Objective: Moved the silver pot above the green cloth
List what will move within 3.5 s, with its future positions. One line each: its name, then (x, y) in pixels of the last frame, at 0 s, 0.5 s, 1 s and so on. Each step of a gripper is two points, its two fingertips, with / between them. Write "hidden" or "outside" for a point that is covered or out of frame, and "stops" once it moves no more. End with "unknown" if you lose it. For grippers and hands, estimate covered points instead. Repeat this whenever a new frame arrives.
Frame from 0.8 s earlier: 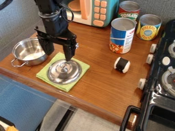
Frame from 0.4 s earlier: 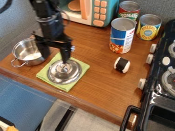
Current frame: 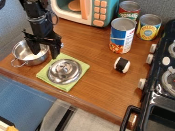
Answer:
silver pot: (30, 52) (30, 52) (36, 48) (50, 40) (63, 31) (75, 33) (78, 35) (75, 39)
black robot gripper: (36, 54)/(54, 59) (37, 56)/(52, 60) (43, 53)/(55, 57) (58, 43)/(67, 46) (73, 32)/(79, 35) (86, 35)/(90, 37) (89, 39)/(94, 41) (86, 43)/(90, 45)

